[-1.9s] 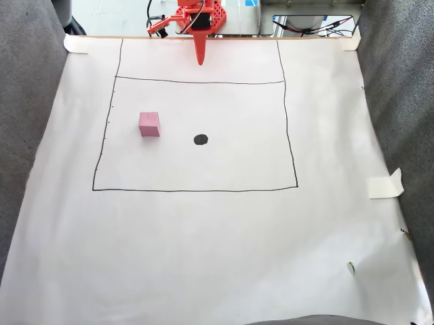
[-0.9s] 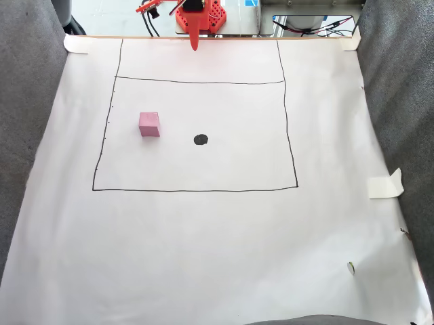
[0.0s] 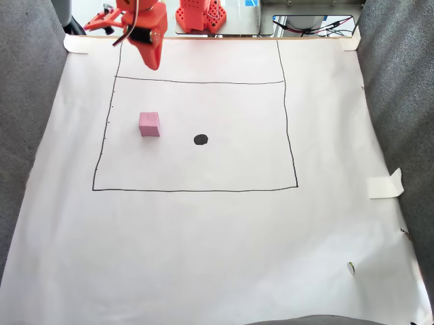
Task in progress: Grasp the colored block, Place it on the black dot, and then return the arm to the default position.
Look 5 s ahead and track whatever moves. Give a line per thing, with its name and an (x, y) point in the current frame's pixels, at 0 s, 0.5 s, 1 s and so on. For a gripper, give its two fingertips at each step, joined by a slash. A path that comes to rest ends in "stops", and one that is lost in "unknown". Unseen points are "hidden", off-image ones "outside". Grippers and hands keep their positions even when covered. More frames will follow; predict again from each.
pink block: (149, 125) (149, 125) (149, 125) (149, 125) (149, 125) (149, 125) (149, 125) (149, 123) (150, 121) (149, 120) (154, 112)
gripper: (156, 70)/(156, 70) (157, 91)/(157, 91) (142, 106)/(141, 107) (147, 116)/(147, 116) (152, 115)/(150, 119) (155, 111)/(147, 130) (157, 111)/(147, 137) (157, 113)/(150, 135) (158, 112)/(154, 124) (158, 113)/(155, 118) (160, 109)/(157, 114)

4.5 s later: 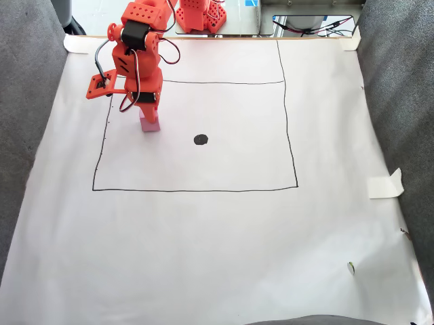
pink block: (149, 120) (154, 112) (163, 104) (181, 102) (189, 120) (201, 129) (200, 128) (197, 130) (197, 132) (198, 134) (200, 135)
gripper: (158, 113)/(155, 118) (160, 109)/(157, 114) (170, 98)/(167, 103) (190, 89)/(187, 94) (194, 115)/(191, 121) (208, 123)/(206, 128) (208, 121)/(205, 127) (204, 124)/(201, 130) (204, 127)/(201, 132) (205, 129)/(203, 135) (208, 128)/(206, 134)

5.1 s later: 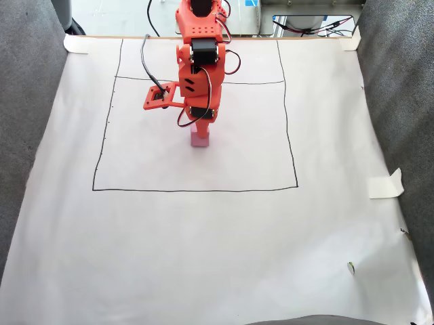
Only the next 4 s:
gripper: (208, 127)/(207, 133) (209, 124)/(206, 134) (209, 119)/(204, 138) (202, 100)/(195, 117) (200, 57)/(198, 61) (197, 34)/(197, 34) (188, 49)/(188, 49) (186, 69)/(186, 69) (195, 68)/(195, 68)

